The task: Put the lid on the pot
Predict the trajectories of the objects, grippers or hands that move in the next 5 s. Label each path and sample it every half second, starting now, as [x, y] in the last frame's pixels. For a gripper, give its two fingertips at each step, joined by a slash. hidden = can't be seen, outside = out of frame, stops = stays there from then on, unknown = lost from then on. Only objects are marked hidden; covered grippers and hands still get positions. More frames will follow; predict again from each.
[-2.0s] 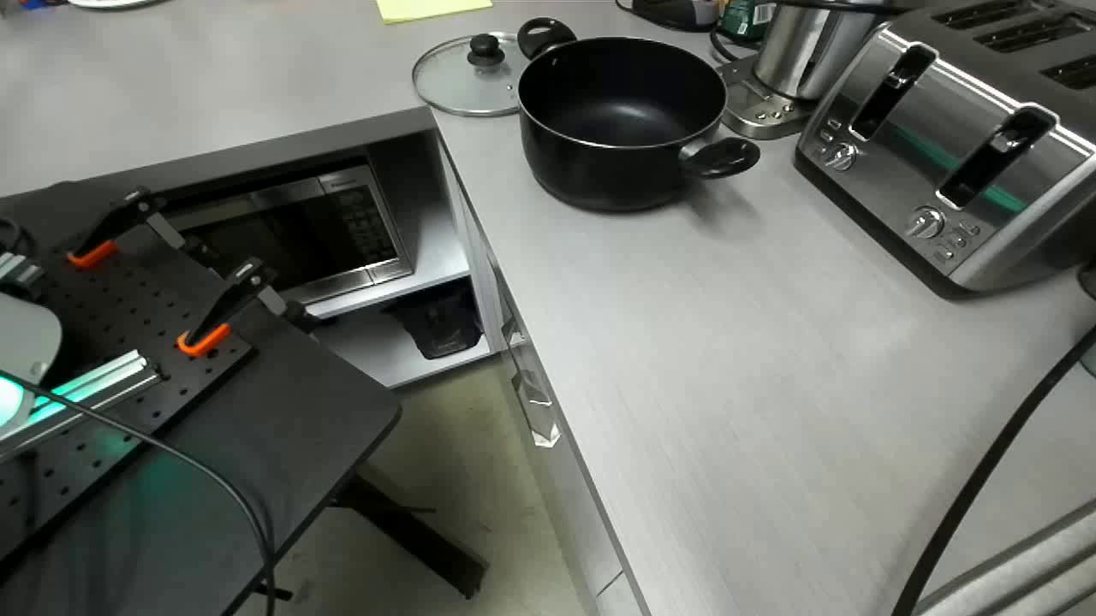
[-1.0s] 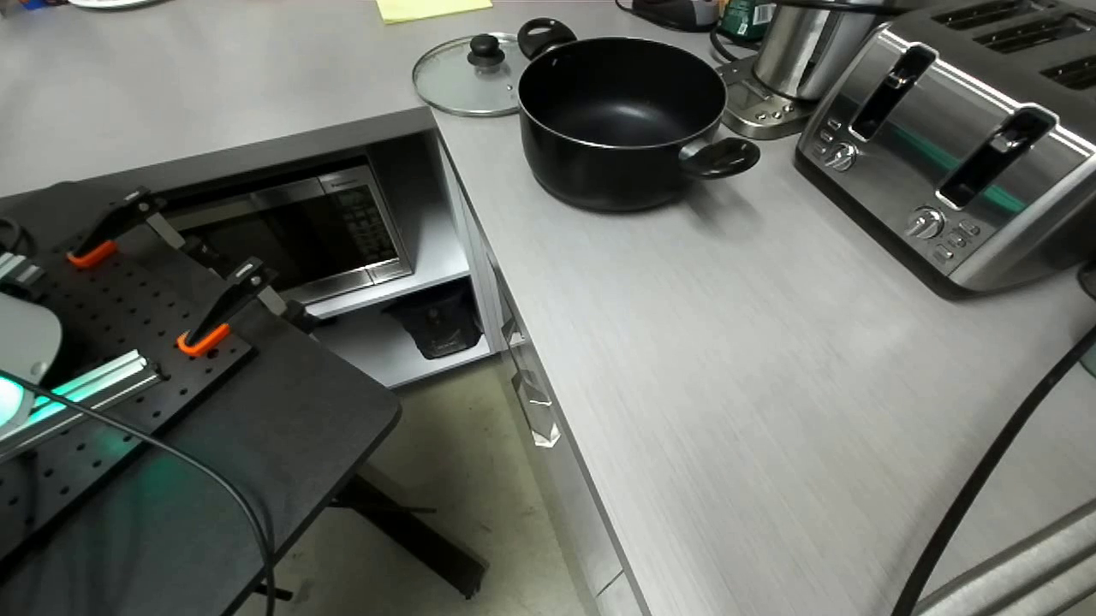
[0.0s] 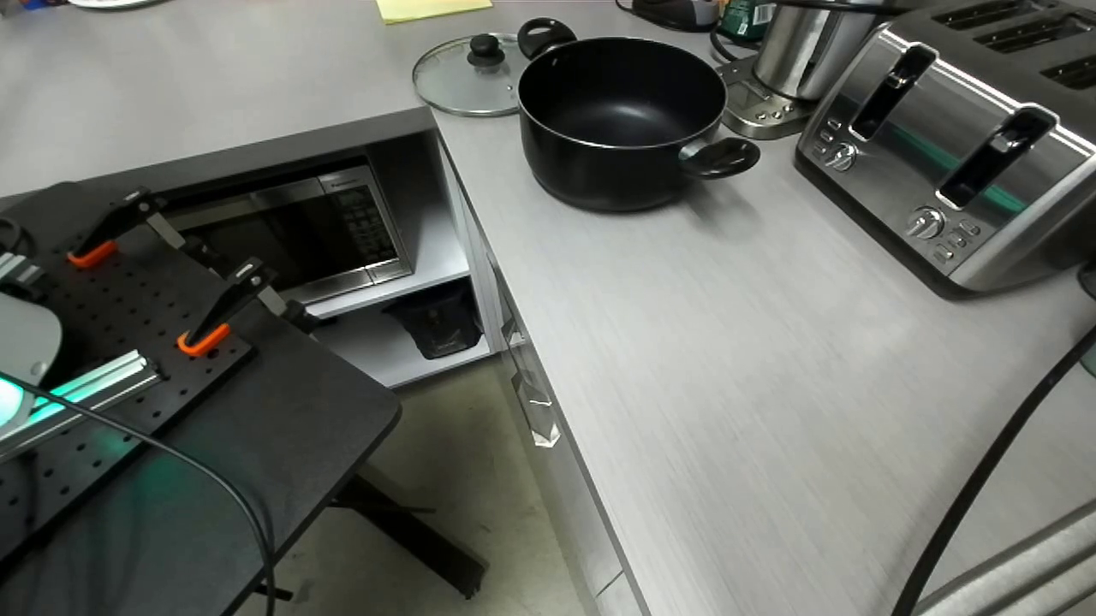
glass lid with black knob: [483, 74] [483, 74] [483, 74] [483, 74] [483, 74] [483, 74] [483, 74] [484, 74] [473, 55] [442, 20] [428, 3]
black robot gripper: outside outside outside [452, 14]/[500, 21] [462, 29]/[509, 36] [464, 43]/[508, 47] [468, 48]/[504, 51] [472, 48]/[496, 52] [457, 29]/[485, 34] outside outside

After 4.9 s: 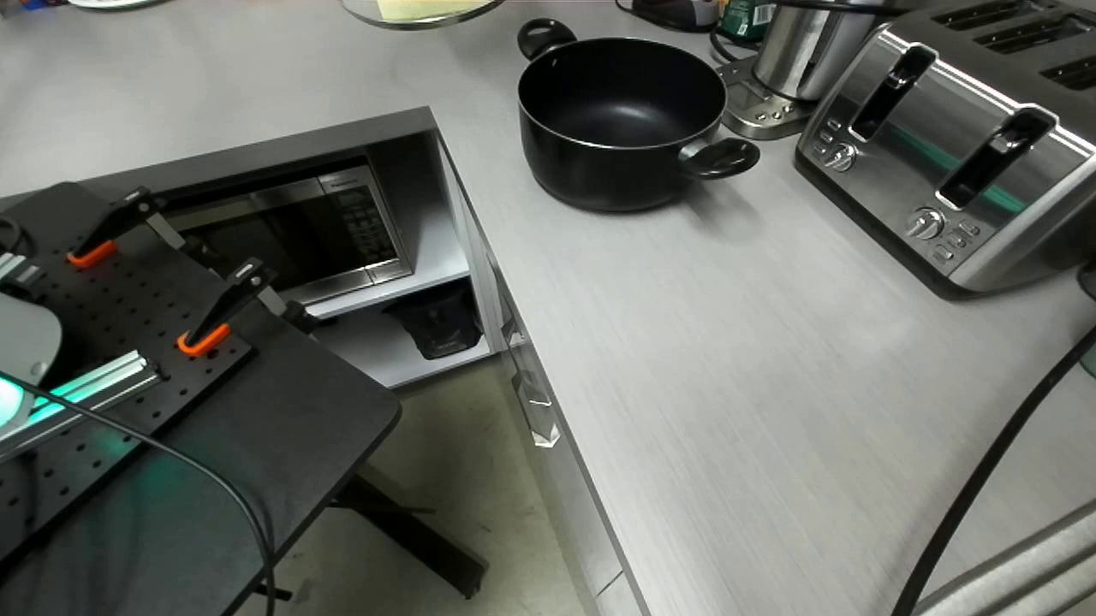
glass lid with black knob: [423, 3] [442, 0] [493, 7] [542, 21] [581, 39] [605, 51] [617, 60] [628, 69] stops
black robot gripper: outside outside outside outside outside [599, 7]/[608, 17] [611, 16]/[619, 27] [623, 26]/[630, 38] [621, 31]/[628, 43] [622, 35]/[628, 48] [624, 38]/[629, 52]

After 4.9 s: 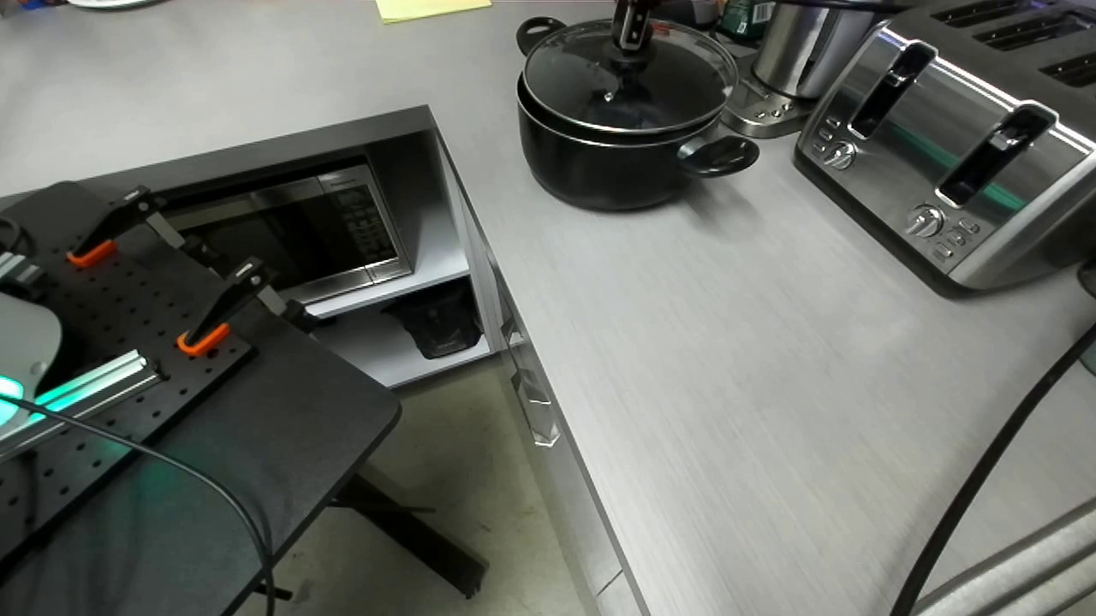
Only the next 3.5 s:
glass lid with black knob: [632, 75] [627, 77] [621, 79] [617, 81] [621, 86] stops

